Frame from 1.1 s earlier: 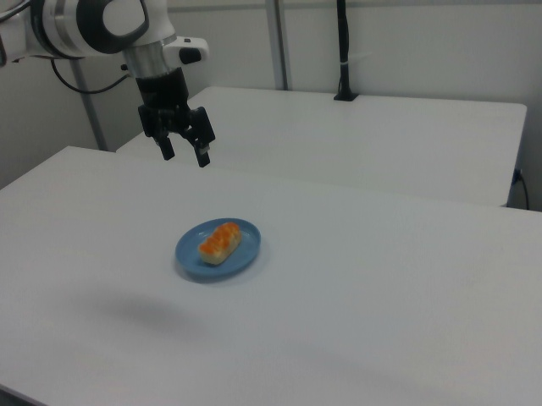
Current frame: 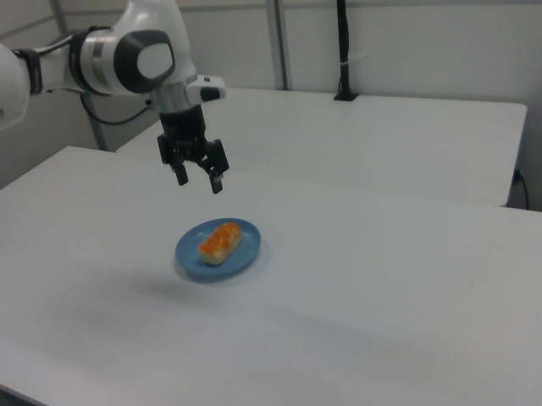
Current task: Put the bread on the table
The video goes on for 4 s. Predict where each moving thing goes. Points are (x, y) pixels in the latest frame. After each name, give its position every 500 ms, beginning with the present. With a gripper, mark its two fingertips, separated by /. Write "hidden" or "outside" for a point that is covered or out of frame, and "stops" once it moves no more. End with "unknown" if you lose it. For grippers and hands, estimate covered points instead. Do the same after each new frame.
bread roll: (220, 244) (220, 244) (218, 242) (215, 240) (210, 238) (188, 237) (165, 236) (157, 235) (157, 235)
gripper: (217, 191)/(186, 184) (221, 222)/(191, 215) (230, 241)/(201, 234) (229, 247)/(209, 241) (216, 238)/(205, 236) (156, 222)/(146, 221) (158, 228)/(141, 225) (167, 210)/(142, 206) (190, 175)/(159, 173)

